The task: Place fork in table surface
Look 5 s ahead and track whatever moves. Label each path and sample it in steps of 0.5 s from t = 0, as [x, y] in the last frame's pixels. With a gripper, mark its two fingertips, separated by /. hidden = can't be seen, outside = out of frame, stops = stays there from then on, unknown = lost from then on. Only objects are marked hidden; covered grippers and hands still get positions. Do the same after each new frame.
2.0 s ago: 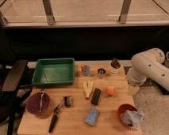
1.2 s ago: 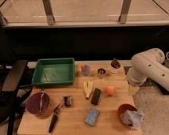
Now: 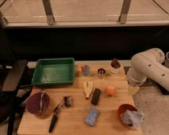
robot's right gripper: [130, 96]/[126, 80] [123, 94]/[117, 78] [105, 96]/[97, 81] [100, 98]/[91, 82] [97, 97]/[88, 81] [81, 94]/[70, 81] [61, 93]/[49, 83] [47, 94]/[34, 86] [45, 94]/[32, 86] [47, 96]/[37, 86] [47, 96]/[39, 85]

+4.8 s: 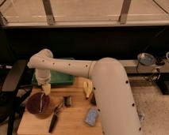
silver metal fork: [42, 100] [42, 100] [42, 100] [41, 100] [40, 98] [42, 93] [53, 90] [66, 95] [75, 110] [79, 121] [79, 118]
robot's right gripper: [47, 96]/[39, 86] [47, 96]/[40, 86] [46, 96]/[38, 86] [43, 94]/[39, 89] [42, 92]/[39, 90] [41, 88]/[39, 85] [50, 83]/[47, 80] [66, 87]/[64, 84] [75, 105]/[73, 101] [80, 115]/[78, 111] [83, 117]/[79, 104]

